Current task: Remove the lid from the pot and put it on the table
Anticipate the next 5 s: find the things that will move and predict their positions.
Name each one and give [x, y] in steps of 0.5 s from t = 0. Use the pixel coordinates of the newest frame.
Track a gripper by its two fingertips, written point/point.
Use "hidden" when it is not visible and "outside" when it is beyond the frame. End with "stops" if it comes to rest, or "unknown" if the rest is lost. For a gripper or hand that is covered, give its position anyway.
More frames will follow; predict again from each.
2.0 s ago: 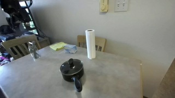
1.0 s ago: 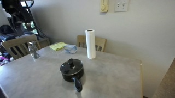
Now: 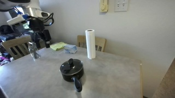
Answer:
gripper: [49, 47]/[40, 48] [51, 49]/[42, 49] [64, 57]/[54, 55] [66, 57]/[55, 56] [76, 56]/[64, 57] [81, 60]/[69, 62] [80, 60]/[68, 61] [79, 61]/[68, 62] [78, 62]/[71, 62] [76, 61]/[70, 62] [78, 64]/[65, 64]

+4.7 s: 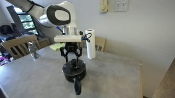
glass lid with black knob: [74, 67] [74, 67] [71, 67] [72, 65] [72, 61] [66, 60] [56, 60] [52, 64] [49, 67] [48, 68] [49, 69]
gripper: [77, 62]/[68, 62] [76, 65]/[65, 65] [72, 66]/[68, 66] [73, 64]/[68, 64] [73, 59]/[69, 59] [70, 58]/[66, 58] [57, 58]/[53, 58] [52, 62]/[48, 62] [48, 67]/[44, 67] [46, 68]/[43, 67] [48, 68]/[44, 68]

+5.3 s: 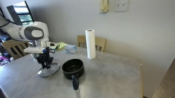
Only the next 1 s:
gripper: [48, 68]/[44, 68] [51, 68]/[42, 67] [52, 61]/[42, 61]

